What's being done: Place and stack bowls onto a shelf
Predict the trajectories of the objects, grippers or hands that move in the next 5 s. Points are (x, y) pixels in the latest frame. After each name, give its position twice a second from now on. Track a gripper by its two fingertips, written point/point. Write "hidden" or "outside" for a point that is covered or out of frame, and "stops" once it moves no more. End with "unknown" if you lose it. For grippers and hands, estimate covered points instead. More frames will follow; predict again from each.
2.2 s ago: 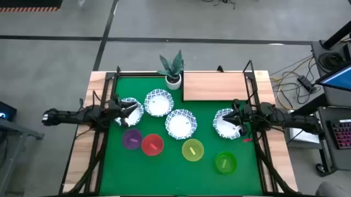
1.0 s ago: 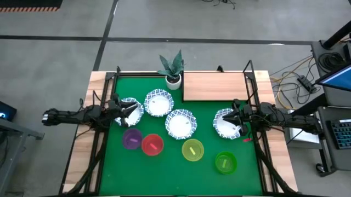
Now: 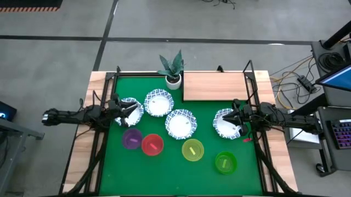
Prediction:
robot's left gripper: (136, 104)/(137, 106) (136, 104)/(137, 106) (135, 102)/(136, 104) (129, 97)/(129, 98) (129, 96)/(129, 99) (128, 95)/(129, 97) (129, 96)/(129, 98) (130, 98)/(130, 100) stops
robot's right gripper: (221, 120)/(221, 119) (221, 120)/(221, 119) (224, 116)/(223, 115) (215, 111)/(214, 110) (201, 108)/(201, 107) (200, 115)/(201, 114) (184, 118)/(185, 117) (182, 115)/(184, 113) (188, 112)/(191, 111) (190, 114)/(192, 112) (188, 115)/(190, 114)

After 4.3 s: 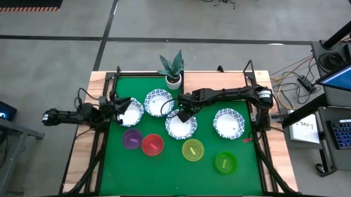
blue patterned paper bowl: (181, 124) (180, 124) (179, 123) (186, 113) (200, 98) (202, 87) (199, 87) stops
robot's right gripper: (188, 113)/(191, 111) (188, 115)/(191, 113) (188, 114)/(188, 114) (191, 110)/(191, 110) (210, 90)/(210, 90) (213, 78)/(213, 77) (208, 81)/(212, 80) (205, 77)/(210, 75) (195, 108)/(198, 105) (190, 133)/(192, 128) (191, 141)/(192, 135)

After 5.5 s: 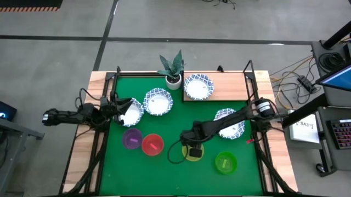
yellow plastic bowl: (193, 150) (194, 145) (203, 113) (217, 91) (222, 86) (224, 85) (226, 84) stops
robot's right gripper: (192, 143)/(193, 140) (196, 134)/(196, 134) (209, 103)/(209, 103) (225, 83)/(225, 83) (230, 80)/(230, 80) (230, 83)/(230, 83) (235, 77)/(235, 77) (234, 77)/(237, 76) (230, 80)/(234, 79) (232, 86)/(232, 86) (225, 84)/(225, 84)

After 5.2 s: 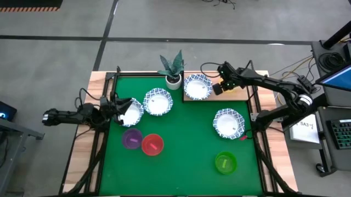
blue patterned paper bowl: (158, 102) (158, 102) (158, 102) (158, 102) (158, 102) (158, 102) (158, 102) (158, 102) (157, 103) (168, 106) (188, 111)
robot's left gripper: (132, 99)/(132, 101) (131, 99)/(132, 101) (134, 101)/(134, 103) (137, 100)/(137, 102) (145, 100)/(145, 102) (161, 116)/(162, 119) (160, 114)/(161, 119) (159, 112)/(160, 118) (159, 115)/(159, 115) (166, 120)/(166, 120) (182, 124)/(182, 124)
robot's right gripper: (223, 86)/(223, 86) (218, 84)/(219, 84) (207, 98)/(207, 98) (203, 116)/(203, 116) (209, 120)/(209, 120) (216, 121)/(216, 121) (216, 126)/(216, 126) stops

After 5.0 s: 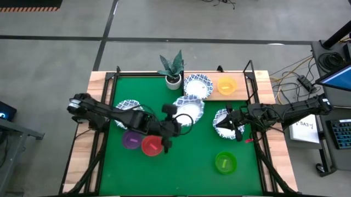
blue patterned paper bowl: (188, 111) (194, 97) (200, 84) (200, 84) (198, 81) stops
robot's left gripper: (182, 124)/(182, 124) (196, 97)/(196, 97) (197, 96)/(197, 96) (197, 95)/(197, 95) (197, 91)/(197, 91) (197, 89)/(197, 92) (197, 86)/(198, 91) (195, 95)/(195, 98) (195, 96)/(195, 97) (200, 92)/(200, 92) (198, 93)/(198, 93)
robot's right gripper: (216, 126)/(216, 126) (219, 133)/(219, 133) stops

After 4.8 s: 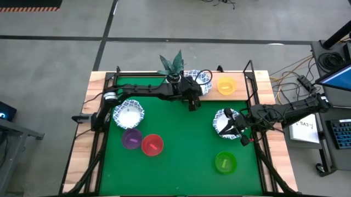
robot's left gripper: (199, 94)/(199, 94) (198, 92)/(198, 92) (193, 93)/(193, 93) (197, 91)/(197, 91) (173, 102)/(173, 102) (161, 110)/(161, 110) (158, 114)/(158, 114) (154, 115)/(154, 115) stops
robot's right gripper: (219, 134)/(219, 134) (219, 134)/(219, 134) (219, 134)/(219, 134) (214, 121)/(214, 121) (203, 117)/(203, 117) (197, 104)/(197, 104) (206, 114)/(206, 114) (205, 129)/(206, 126) (213, 146)/(213, 144) (208, 157)/(209, 152) (218, 157)/(217, 152)

